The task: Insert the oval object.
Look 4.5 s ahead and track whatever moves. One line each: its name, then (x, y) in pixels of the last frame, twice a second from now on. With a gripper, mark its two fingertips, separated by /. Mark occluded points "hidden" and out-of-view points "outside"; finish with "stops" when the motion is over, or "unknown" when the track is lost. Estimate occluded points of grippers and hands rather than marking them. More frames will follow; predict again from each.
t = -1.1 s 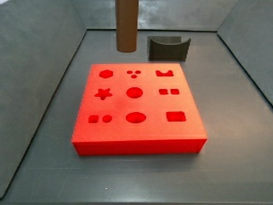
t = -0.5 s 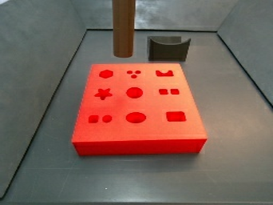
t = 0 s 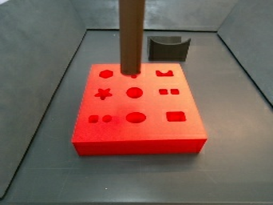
brown oval peg: (131, 36) (140, 45) (149, 54) (149, 66) (146, 67) (143, 70) (140, 74) (137, 79) (137, 89) (136, 96)
gripper: outside (166, 5)/(135, 5) (165, 27)/(135, 27) (165, 40)/(136, 40) (162, 42)/(133, 41) (158, 46)/(129, 45) (155, 51)/(127, 50) (151, 58)/(123, 57) (148, 74)/(123, 71) (149, 86)/(125, 84)

